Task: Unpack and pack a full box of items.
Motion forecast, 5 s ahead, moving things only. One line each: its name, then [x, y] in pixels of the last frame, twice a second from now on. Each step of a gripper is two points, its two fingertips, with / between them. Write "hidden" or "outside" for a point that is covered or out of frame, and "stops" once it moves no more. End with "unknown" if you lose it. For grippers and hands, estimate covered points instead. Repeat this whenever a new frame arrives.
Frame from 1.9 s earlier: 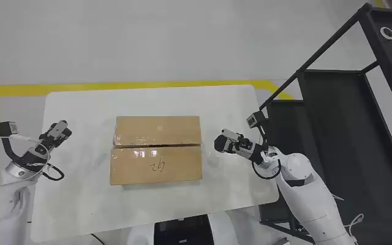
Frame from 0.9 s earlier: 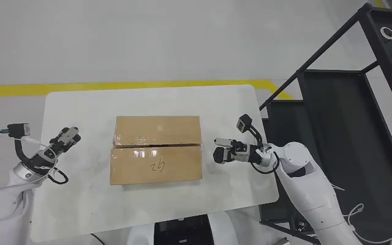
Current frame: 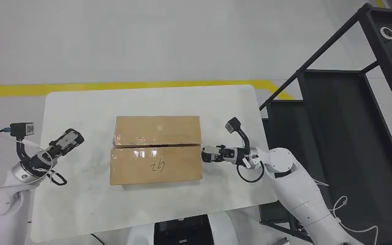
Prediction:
robot's right gripper: [205, 149]/[202, 154] [203, 154]/[198, 158] [211, 153]/[196, 159] [205, 175]/[191, 178] [184, 217]/[182, 210] [171, 226]/[181, 209] [168, 227]/[178, 206] [183, 163]/[184, 173] [195, 134]/[191, 147] [193, 113]/[185, 120] [187, 92]/[188, 101]

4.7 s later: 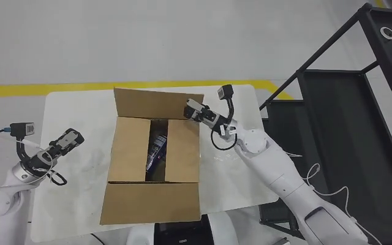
robot's left gripper: [81, 131]/[74, 134] [81, 131]/[74, 134] [81, 131]/[74, 134] [81, 131]/[74, 134] [81, 131]/[74, 134] [81, 131]/[74, 134] [81, 131]/[74, 134] [68, 128]/[59, 130] [45, 119]/[29, 128] [49, 117]/[34, 126] [71, 110]/[59, 118]
robot's right gripper: [189, 101]/[185, 109] [185, 94]/[191, 103] [182, 96]/[189, 104] [167, 107]/[175, 118] [147, 156]/[162, 160] [129, 160]/[146, 163] [118, 156]/[132, 157] [86, 177]/[107, 171] [68, 192]/[95, 182] [75, 186]/[100, 176] [74, 198]/[99, 187]

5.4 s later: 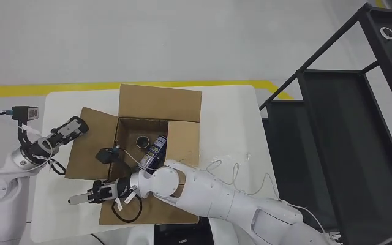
robot's left gripper: [86, 120]/[76, 123] [82, 127]/[73, 127] [95, 135]/[90, 131] [105, 134]/[101, 128] [85, 118]/[82, 118] [120, 118]/[122, 129] [162, 132]/[170, 141] [170, 136]/[179, 140] [184, 126]/[184, 134] [208, 130]/[206, 139] [221, 131]/[221, 136]
robot's right gripper: [69, 203]/[96, 190] [88, 170]/[109, 165] [139, 144]/[151, 144] [167, 143]/[174, 145] [182, 144]/[187, 148] [198, 144]/[200, 151] [217, 139]/[215, 148] [220, 140]/[218, 150] [221, 146]/[218, 155] [239, 157]/[226, 159] [226, 161]/[220, 168]

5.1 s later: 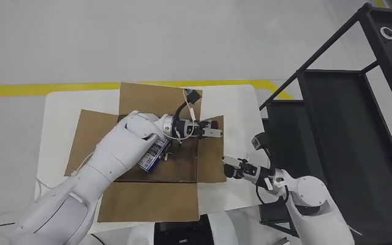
robot's left gripper: [220, 129]/[221, 134] [196, 114]/[193, 124] [134, 115]/[141, 126] [96, 133]/[109, 134] [101, 142]/[112, 138] [100, 135]/[107, 130] [92, 123]/[94, 125] [92, 124]/[93, 129] stops
robot's right gripper: [224, 158]/[221, 167] [211, 158]/[215, 168] [201, 158]/[207, 167] [200, 154]/[205, 163] [194, 155]/[202, 163] [191, 152]/[201, 159] [169, 159]/[185, 157] [147, 156]/[177, 157] [137, 150]/[168, 154] [137, 150]/[169, 154] [122, 151]/[157, 142]

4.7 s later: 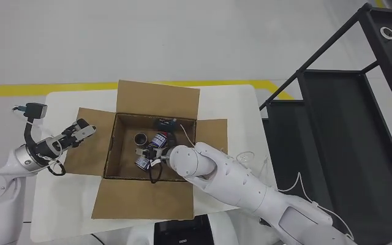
short metal pipe fitting: [140, 139] hidden hidden hidden hidden hidden [138, 128] [141, 127] [147, 120] [149, 128] [172, 128]
robot's right gripper: [134, 151]/[167, 152] [117, 155]/[151, 141] [117, 148]/[151, 132] [119, 148]/[152, 132] [125, 143]/[147, 133] [125, 140]/[138, 134] [122, 134]/[138, 128] [125, 135]/[140, 128] [134, 127]/[148, 119] [141, 134]/[151, 122] [162, 133]/[172, 120]

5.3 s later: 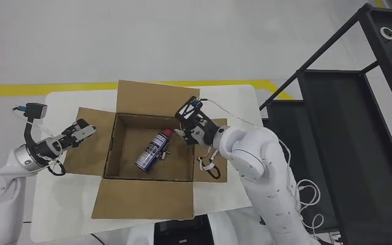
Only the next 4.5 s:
short metal pipe fitting: [186, 129] [209, 128] [209, 128] [227, 128] [246, 128] [248, 127] [244, 125] stops
robot's right gripper: [176, 131]/[187, 119] [205, 129]/[218, 119] [205, 129]/[218, 119] [249, 118]/[264, 113] [248, 124]/[261, 120] [243, 127]/[254, 125] [239, 121]/[250, 119] [239, 119]/[251, 119] [237, 111]/[267, 108] [213, 123]/[242, 100]

